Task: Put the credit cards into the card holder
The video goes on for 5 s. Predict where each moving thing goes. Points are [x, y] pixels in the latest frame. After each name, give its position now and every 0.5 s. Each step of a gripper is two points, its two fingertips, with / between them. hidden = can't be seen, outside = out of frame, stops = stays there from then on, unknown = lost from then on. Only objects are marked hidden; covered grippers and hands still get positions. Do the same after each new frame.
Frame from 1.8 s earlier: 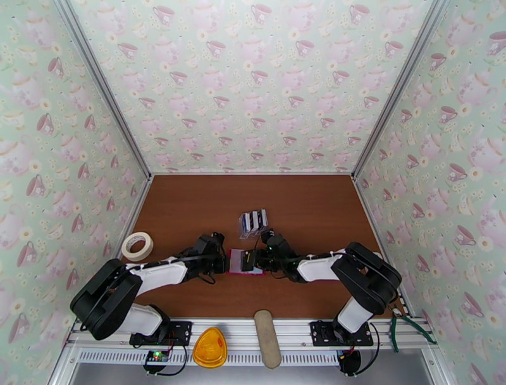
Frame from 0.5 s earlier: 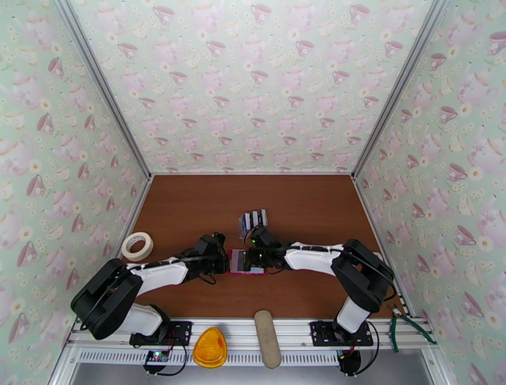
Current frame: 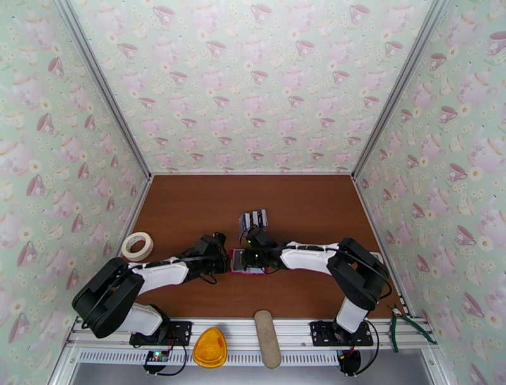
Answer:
right gripper: [242, 263]/[242, 254] [240, 263]/[240, 253] [242, 262]/[242, 252] [244, 260]/[244, 251] [247, 259]/[247, 250] [250, 257]/[250, 249] [252, 256]/[253, 248] [251, 256]/[252, 248] [250, 257]/[250, 249] [246, 260]/[246, 251] [241, 260]/[241, 251]

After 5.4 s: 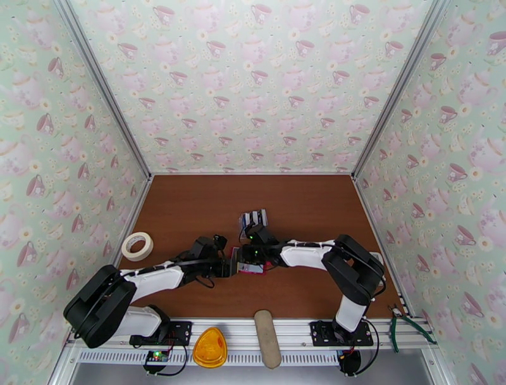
left gripper: [238, 272]/[236, 258] [237, 271]/[236, 259] [236, 270]/[235, 261] [234, 272]/[233, 262] [236, 265]/[236, 256] [239, 252]/[238, 243] [242, 239]/[241, 230] [244, 232]/[243, 223] stops
right gripper: [240, 260]/[240, 250] [238, 255]/[238, 244] [237, 250]/[237, 239] [244, 254]/[244, 245] [254, 247]/[254, 238] [257, 238]/[256, 229] [259, 229]/[259, 219] [260, 222]/[259, 213] [259, 222]/[258, 213] [258, 224]/[255, 216] [257, 225]/[253, 217]

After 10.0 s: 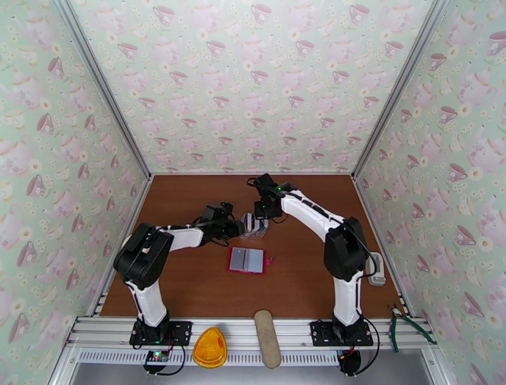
dark patterned credit card: [259, 210] [268, 218] [262, 231] [256, 243] [252, 252] [251, 255] [251, 258] stops
left gripper: [245, 232]/[244, 223] [241, 228]/[240, 219] [237, 243]/[236, 234] [232, 257]/[232, 249] [229, 266]/[229, 258] stops
right gripper: [259, 216]/[256, 208] [266, 224]/[266, 215] [263, 236]/[263, 227] [260, 247]/[260, 240] [258, 255]/[258, 249] [257, 258]/[257, 252] [256, 260]/[256, 254] stops

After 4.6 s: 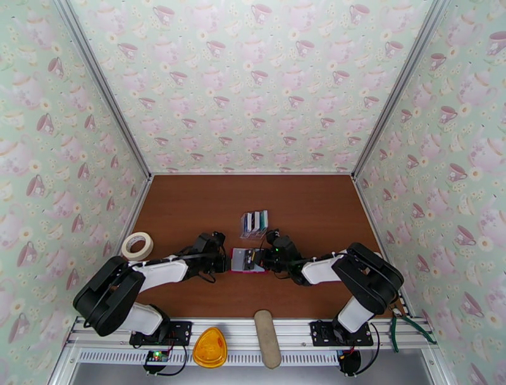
right gripper: [255, 261]/[255, 255] [253, 262]/[253, 255] [252, 262]/[252, 254] [248, 262]/[248, 254] [245, 261]/[245, 254] [243, 262]/[243, 253] [243, 261]/[243, 252] [252, 253]/[252, 245] [253, 254]/[253, 245] [252, 257]/[252, 248] [248, 259]/[248, 251]

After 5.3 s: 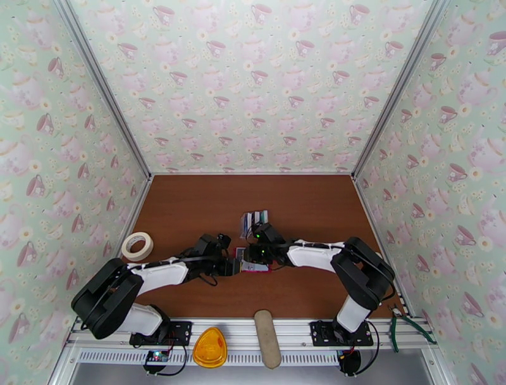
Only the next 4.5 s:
right gripper: [244, 260]/[244, 251] [241, 261]/[241, 251] [247, 258]/[247, 249] [253, 255]/[253, 247] [255, 254]/[255, 245] [255, 253]/[255, 244] [252, 254]/[252, 245] [247, 257]/[247, 248] [245, 257]/[245, 248] [247, 254]/[247, 244]

